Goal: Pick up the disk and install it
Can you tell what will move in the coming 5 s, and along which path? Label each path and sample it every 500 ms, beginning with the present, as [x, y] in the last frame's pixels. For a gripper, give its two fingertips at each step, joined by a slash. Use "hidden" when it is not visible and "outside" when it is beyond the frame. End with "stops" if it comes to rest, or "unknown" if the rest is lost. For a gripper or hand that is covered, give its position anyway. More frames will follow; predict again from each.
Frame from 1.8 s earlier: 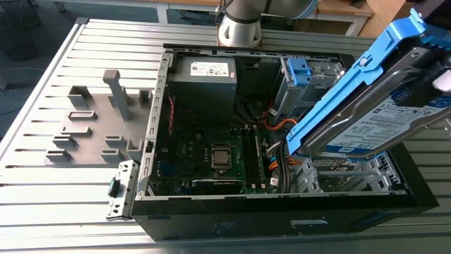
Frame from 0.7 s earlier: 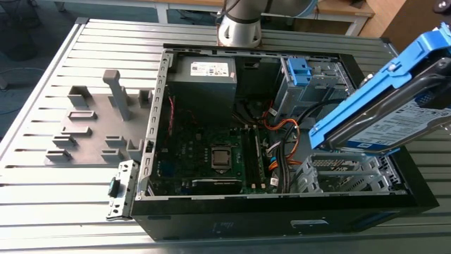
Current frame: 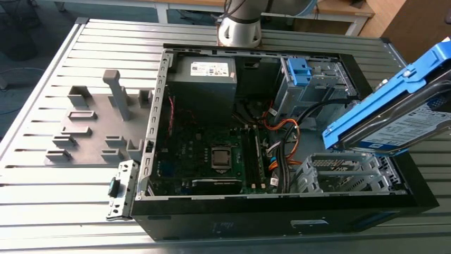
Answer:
hard disk in blue caddy: [410, 111] [413, 114] [415, 118] [412, 122] [412, 123] [412, 123] [412, 123] [411, 123] [406, 126] [401, 129] [396, 131]
gripper: [425, 79]/[438, 102] [431, 82]/[443, 104] [432, 87]/[444, 108] [430, 93]/[442, 113] [428, 96]/[439, 117] [428, 96]/[439, 117] [428, 96]/[439, 117] [427, 97]/[438, 118] [422, 101]/[433, 122] [417, 106]/[427, 126] [414, 109]/[424, 129]

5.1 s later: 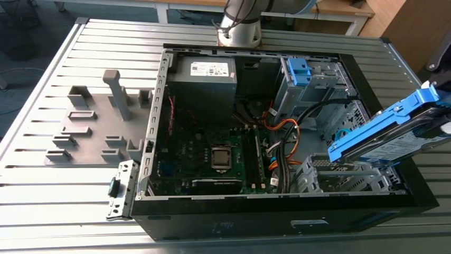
hard disk in blue caddy: [395, 131] [392, 132] [387, 133] [382, 134] [379, 136] [377, 137] [374, 138] [371, 141] [368, 143] [367, 144] [366, 145]
gripper: [413, 110]/[423, 130] [408, 112]/[418, 132] [402, 114]/[411, 133] [398, 114]/[406, 133] [396, 116]/[404, 134] [395, 118]/[403, 137] [392, 123]/[400, 141] [389, 126]/[397, 144] [385, 130]/[393, 148] stops

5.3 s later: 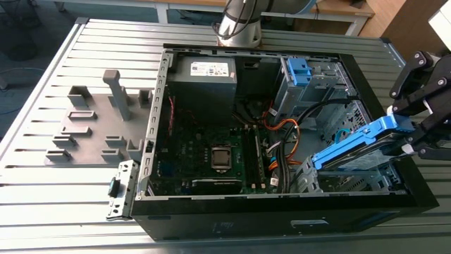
hard disk in blue caddy: [365, 146] [339, 167] stops
gripper: [383, 132]/[391, 150] [382, 129]/[392, 152] [382, 129]/[392, 152] [384, 136]/[388, 146] [386, 141]/[387, 141] [386, 141]/[387, 141] [385, 143]/[385, 143] [389, 144]/[389, 145] [386, 142]/[386, 143] stops

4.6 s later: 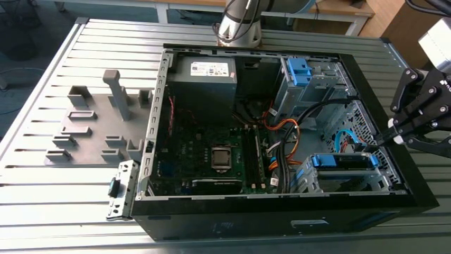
gripper: [385, 142]/[385, 142] [385, 142]/[385, 142] [385, 142]/[385, 142] [383, 138]/[386, 146] [381, 132]/[389, 151] [381, 133]/[389, 152] [382, 132]/[390, 151] [376, 130]/[383, 147] [374, 133]/[382, 151] [374, 135]/[381, 152] [371, 138]/[378, 154]

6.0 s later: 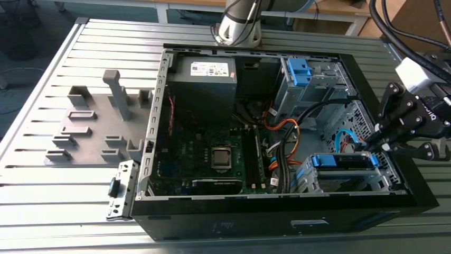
gripper: [372, 140]/[377, 153] [374, 145]/[375, 148] [374, 145]/[375, 148] [368, 145]/[370, 148] [365, 146]/[367, 149] [366, 149]/[367, 153] [367, 152]/[368, 155] [366, 153]/[368, 157] stops

